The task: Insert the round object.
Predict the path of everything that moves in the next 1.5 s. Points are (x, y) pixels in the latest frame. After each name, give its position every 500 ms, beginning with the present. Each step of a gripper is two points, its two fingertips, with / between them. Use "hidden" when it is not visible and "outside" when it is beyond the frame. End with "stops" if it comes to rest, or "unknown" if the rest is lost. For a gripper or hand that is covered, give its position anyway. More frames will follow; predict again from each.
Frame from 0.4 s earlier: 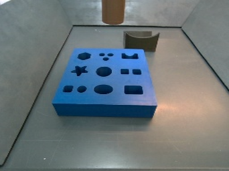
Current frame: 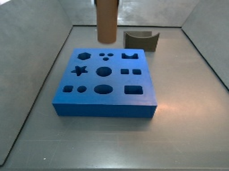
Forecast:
brown cylinder: (107, 18) (107, 37) (104, 53) (106, 64)
robot gripper: (95, 6)/(119, 6) (96, 32)/(119, 34) (94, 49)/(115, 52) (97, 61)/(116, 64)

